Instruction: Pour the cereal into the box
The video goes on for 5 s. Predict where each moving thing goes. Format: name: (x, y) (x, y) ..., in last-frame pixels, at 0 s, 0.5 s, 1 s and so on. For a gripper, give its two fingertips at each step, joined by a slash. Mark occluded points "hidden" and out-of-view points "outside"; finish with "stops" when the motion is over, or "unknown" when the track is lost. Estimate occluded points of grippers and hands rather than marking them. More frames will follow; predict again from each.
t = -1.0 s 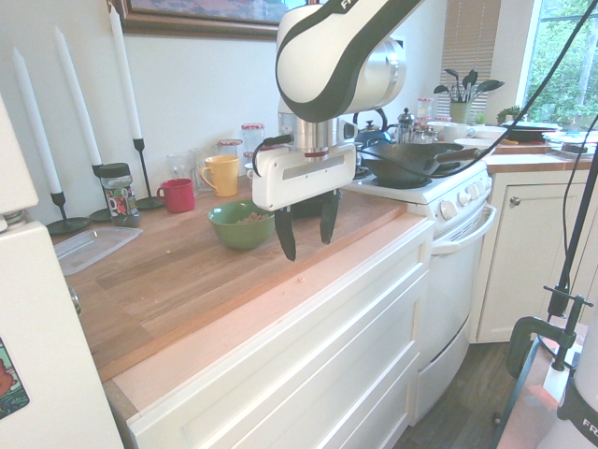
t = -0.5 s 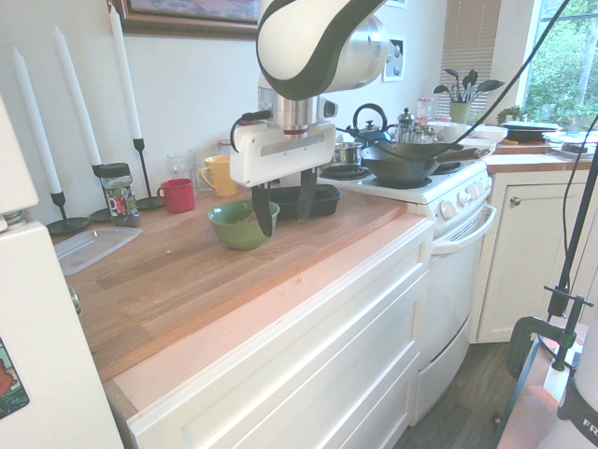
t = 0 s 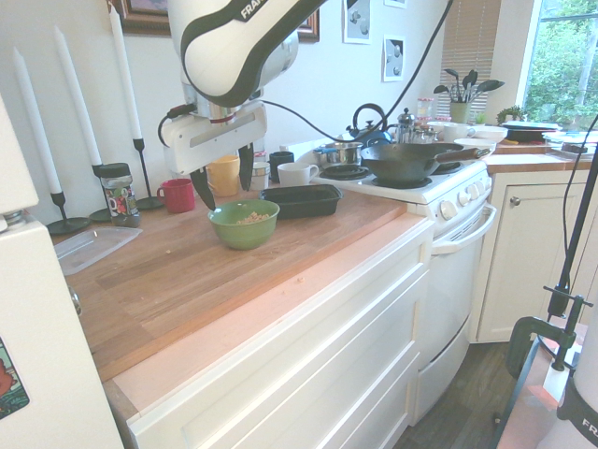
green bowl: (244, 224) (244, 224) (244, 224) (244, 224) (248, 223) (255, 222) (262, 217) (267, 198) (277, 175) (288, 165) (285, 165)
cereal: (251, 221) (251, 221) (251, 221) (252, 221) (255, 220) (261, 219) (266, 214) (271, 200) (280, 181) (292, 174) (292, 177)
robot gripper: (212, 210)/(246, 191) (215, 227)/(245, 204) (218, 245)/(243, 218) (223, 250)/(242, 224) (230, 248)/(242, 224) (238, 247)/(245, 224) (241, 239)/(251, 215) (241, 213)/(254, 190) (249, 182)/(264, 165) (262, 164)/(280, 151) (262, 158)/(283, 148)

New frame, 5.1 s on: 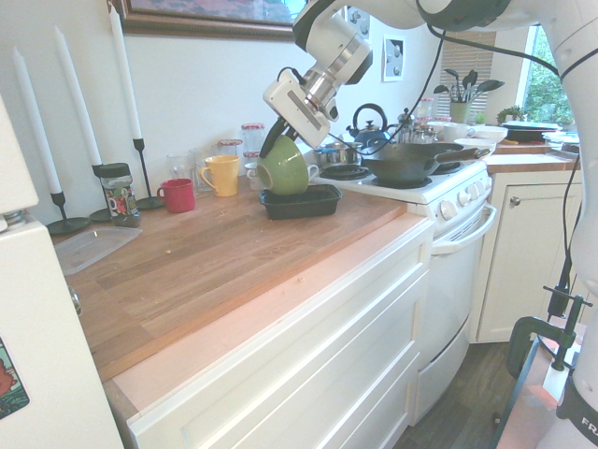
green bowl: (284, 166) (281, 165) (285, 162) (284, 163) (288, 166) (275, 176) (258, 188) (241, 199) (227, 226) stops
cereal: (292, 178) (293, 187) (295, 198) (296, 204) stops
robot gripper: (262, 157)/(283, 148) (262, 151)/(284, 145) (268, 143)/(291, 141) (270, 142)/(293, 142) (272, 150)/(294, 147) (256, 171)/(276, 161) (236, 194)/(252, 177) (216, 218)/(229, 194) (209, 250)/(218, 224) (201, 241)/(217, 220) (193, 233)/(216, 215)

